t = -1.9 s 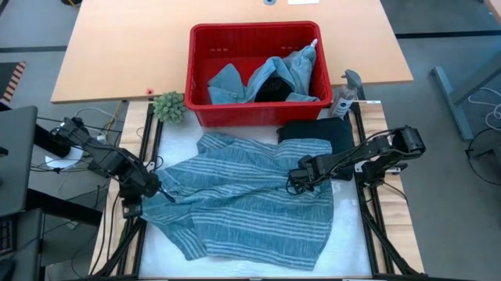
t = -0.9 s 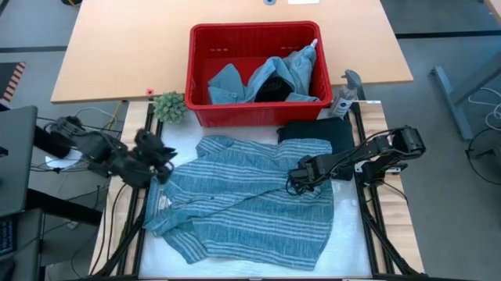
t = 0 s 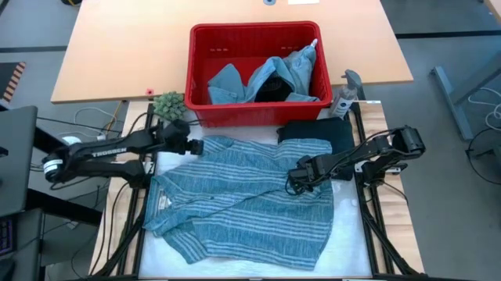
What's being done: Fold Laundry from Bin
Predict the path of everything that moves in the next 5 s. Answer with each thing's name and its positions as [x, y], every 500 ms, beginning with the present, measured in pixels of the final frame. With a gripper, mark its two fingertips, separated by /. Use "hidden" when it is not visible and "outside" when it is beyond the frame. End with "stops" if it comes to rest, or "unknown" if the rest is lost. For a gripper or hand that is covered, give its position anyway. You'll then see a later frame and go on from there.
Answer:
robot's left gripper: [195, 146]/[202, 147] [203, 153]/[210, 154] [205, 152]/[207, 152] [207, 146]/[207, 146] [202, 124]/[202, 124] [207, 113]/[207, 113] [202, 116]/[202, 116] [202, 118]/[204, 122] [204, 159]/[204, 164] [193, 187]/[192, 193] [182, 205]/[181, 212]
robot's right gripper: [311, 179]/[311, 179] [309, 179]/[310, 179] [308, 180]/[308, 179] [308, 180]/[308, 179] [308, 180]/[308, 179] [308, 180]/[308, 180] [307, 180]/[308, 179] [303, 182]/[307, 179] [297, 212]/[298, 205] [308, 274]/[304, 263] [287, 277]/[287, 263]

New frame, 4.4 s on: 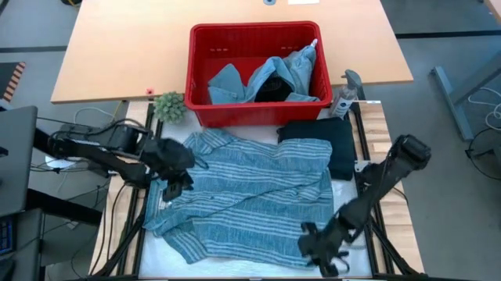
robot's left gripper: [194, 184]/[194, 189] [184, 202]/[182, 210] [179, 209]/[177, 218] [168, 231]/[165, 239] [165, 265]/[160, 273] [181, 271]/outside [195, 266]/[187, 277] [198, 269]/[189, 279] [200, 266]/[192, 276] [200, 264]/[193, 272] [193, 270]/[193, 270]
robot's right gripper: [308, 268]/[304, 259] [288, 279]/[287, 264] [294, 265]/[296, 255] [315, 269]/[316, 267] [319, 270]/[320, 269] [316, 270]/[318, 267] [316, 271]/[318, 266] [315, 270]/[318, 266] [315, 270]/[318, 266] [316, 271]/[318, 267] [314, 275]/[315, 271]

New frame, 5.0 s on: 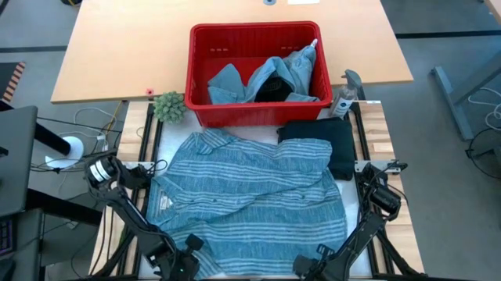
robot's left gripper: [193, 270]/[193, 270] [186, 278]/[186, 278] [172, 271]/[172, 271] [160, 268]/[160, 268] outside outside [192, 251]/[187, 262] [191, 179]/[190, 189] [198, 151]/[201, 162] [205, 138]/[209, 146] [210, 140]/[214, 147]
robot's right gripper: [314, 275]/[315, 271] [316, 268]/[316, 268] [319, 264]/[320, 264] [325, 269]/[325, 269] [326, 270]/[327, 269] [326, 274]/[326, 274] [335, 273]/[335, 272] [306, 211]/[308, 209] [314, 151]/[321, 142] [319, 146]/[325, 137] [314, 150]/[317, 141]

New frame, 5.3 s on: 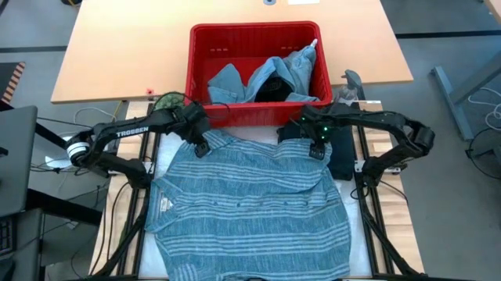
robot's left gripper: [205, 139]/[209, 147] [199, 132]/[205, 139] [193, 133]/[201, 139] [196, 137]/[204, 141] [202, 142]/[206, 144] [204, 144]/[204, 144] [204, 143]/[204, 143] [204, 143]/[204, 143] [204, 143]/[204, 143] [212, 136]/[212, 136] [197, 123]/[197, 123]
robot's right gripper: [314, 152]/[317, 143] [313, 151]/[315, 142] [312, 150]/[314, 141] [311, 150]/[313, 141] [311, 149]/[313, 141] [313, 144]/[313, 143] [313, 142]/[315, 137] [319, 150]/[324, 140] [324, 145]/[324, 144] [322, 142]/[322, 141] [326, 125]/[326, 125]

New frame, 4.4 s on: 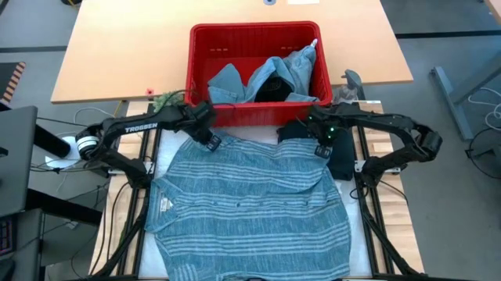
blue striped shirt: [247, 209] [247, 208] [247, 206] [247, 207] [248, 218] [248, 226] stops
robot's left gripper: [212, 139]/[212, 139] [202, 126]/[202, 126] [188, 114]/[188, 114] [184, 129]/[184, 129] [182, 167]/[182, 167] [182, 193]/[182, 193] [183, 192]/[183, 192] [190, 206]/[190, 210] [192, 200]/[192, 212] [192, 186]/[195, 194] [192, 180]/[196, 186]
robot's right gripper: [323, 145]/[323, 145] [323, 128]/[323, 127] [332, 126]/[332, 126] [328, 138]/[329, 138] [329, 166]/[329, 166] [336, 186]/[336, 186] [331, 189]/[331, 188] [327, 196]/[328, 194] [329, 214]/[334, 203] [318, 213]/[324, 201] [325, 185]/[333, 176]

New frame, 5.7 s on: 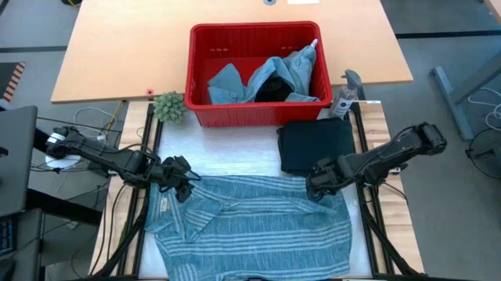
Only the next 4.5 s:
robot's right gripper: [321, 190]/[332, 186] [332, 184]/[333, 184] [341, 183]/[344, 182] [324, 184]/[332, 180] [325, 197]/[328, 189] [330, 203]/[333, 197] [329, 211]/[329, 210] [335, 215]/[338, 207] [335, 228]/[337, 219] [336, 232]/[339, 224]

